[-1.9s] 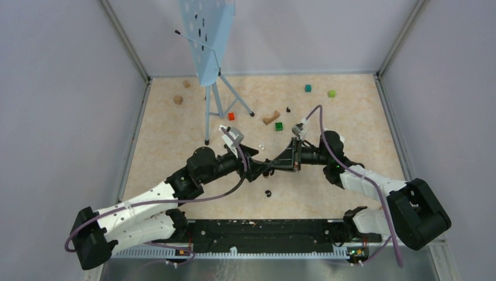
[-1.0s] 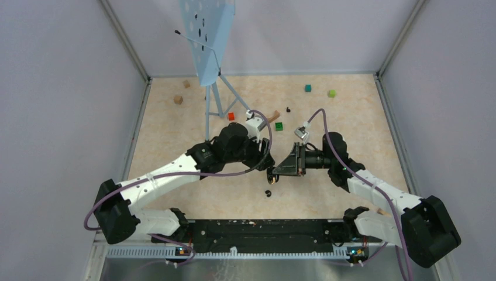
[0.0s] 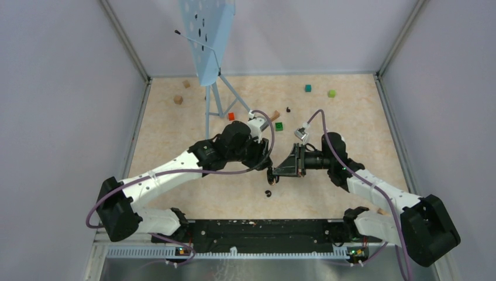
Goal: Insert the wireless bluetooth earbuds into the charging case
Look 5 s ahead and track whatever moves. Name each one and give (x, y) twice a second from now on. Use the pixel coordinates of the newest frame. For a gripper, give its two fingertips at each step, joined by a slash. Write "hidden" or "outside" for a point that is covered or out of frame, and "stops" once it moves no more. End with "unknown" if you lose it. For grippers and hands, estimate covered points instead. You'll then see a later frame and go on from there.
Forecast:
black charging case: (272, 175) (272, 176) (273, 177) (273, 178) (273, 176) (273, 173) (275, 161) (275, 157) stops
robot's left gripper: (264, 160)/(272, 164) (263, 161)/(270, 164) (262, 163)/(268, 166) (262, 165)/(267, 168) (258, 158)/(269, 162) (250, 151)/(264, 155) (253, 167)/(266, 164) (268, 164)/(275, 161) (270, 163)/(275, 160) (272, 163)/(275, 160) (274, 161)/(277, 158)
robot's right gripper: (273, 173)/(274, 173) (273, 172)/(274, 173) (272, 173)/(273, 174) (272, 171)/(273, 172) (271, 168)/(273, 169) (274, 167)/(276, 169) (278, 156)/(279, 157) (279, 151)/(279, 153) stops

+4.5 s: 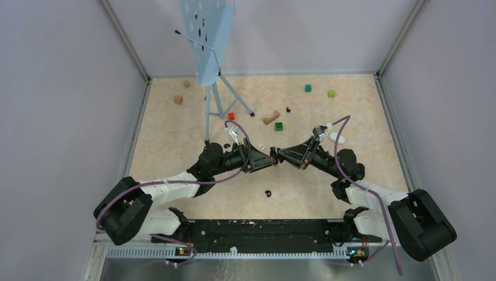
robot's right gripper: (279, 151)/(278, 152) (279, 151)/(278, 152) (279, 150)/(278, 153) (276, 153)/(276, 157) (275, 156)/(276, 158) (275, 162)/(276, 164) stops

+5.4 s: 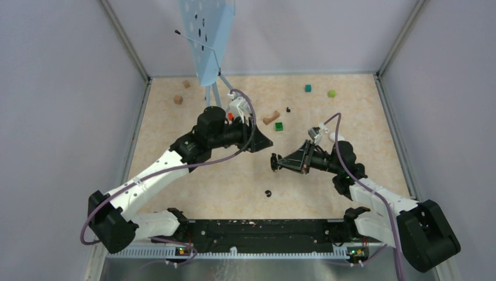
robot's left gripper: (265, 140)/(272, 143) (269, 148)/(276, 151) (273, 153)/(278, 155) (274, 153)/(277, 155) (273, 154)/(276, 155) (272, 154)/(276, 156) (273, 155)/(275, 156) (273, 152)/(275, 153) (265, 148)/(267, 148) (265, 150)/(267, 150) (271, 148)/(273, 147)

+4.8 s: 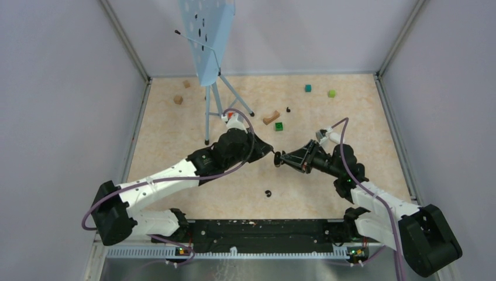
robot's left gripper: (269, 148)/(271, 147) (273, 145)/(275, 144) (275, 145)/(277, 145) (275, 146)/(277, 145) (275, 146)/(277, 145) (275, 146)/(277, 146) (276, 148)/(278, 147) (274, 151)/(281, 149) (272, 151)/(281, 148) (267, 147)/(277, 145) (249, 161)/(259, 161)

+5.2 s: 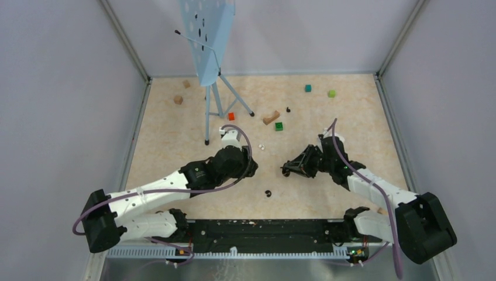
black charging case: (286, 170) (291, 174) (291, 175) (291, 175) (288, 175) (285, 174) (278, 172) (272, 171) (271, 171) (270, 172) (279, 175)
robot's left gripper: (246, 166)/(257, 165) (244, 172)/(256, 173) (248, 172)/(260, 175) (257, 174)/(269, 176) (258, 172)/(270, 174) (258, 167)/(270, 169) (261, 166)/(271, 171) (260, 172)/(266, 178) (262, 171)/(265, 175) (263, 173)/(263, 173) (256, 166)/(256, 166)
robot's right gripper: (286, 166)/(289, 168) (289, 169)/(292, 171) (287, 169)/(290, 170) (288, 172)/(291, 173) (285, 169)/(288, 170) (283, 173)/(286, 174) (275, 168)/(277, 169) (271, 169)/(273, 170) (270, 170)/(272, 171) (270, 170)/(271, 171) (281, 172)/(283, 173)

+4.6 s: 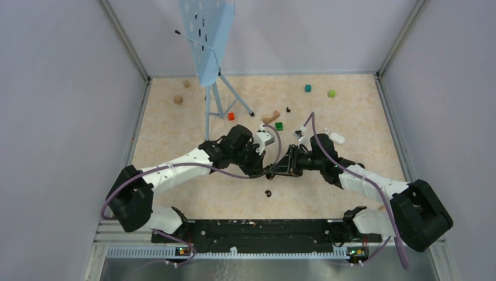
black charging case: (270, 172) (283, 176) (295, 180) (295, 180) (295, 179) (295, 180) (295, 181) (289, 176) (279, 170) (271, 166) (270, 166)
robot's left gripper: (263, 172)/(263, 172) (253, 170)/(253, 170) (239, 174)/(249, 179) (244, 170)/(254, 175) (244, 172)/(251, 175) (247, 172)/(251, 175) (249, 172)/(251, 174) (254, 156)/(256, 157) (253, 145)/(255, 147) (262, 154)/(264, 156) (267, 156)/(268, 159)
robot's right gripper: (270, 171)/(272, 172) (287, 173)/(289, 174) (294, 179)/(296, 180) (293, 179)/(296, 180) (294, 178)/(297, 180) (294, 179)/(297, 180) (294, 180)/(297, 181) (291, 178)/(293, 179) (278, 170)/(280, 171) (274, 164)/(275, 165) (272, 165)/(273, 166)

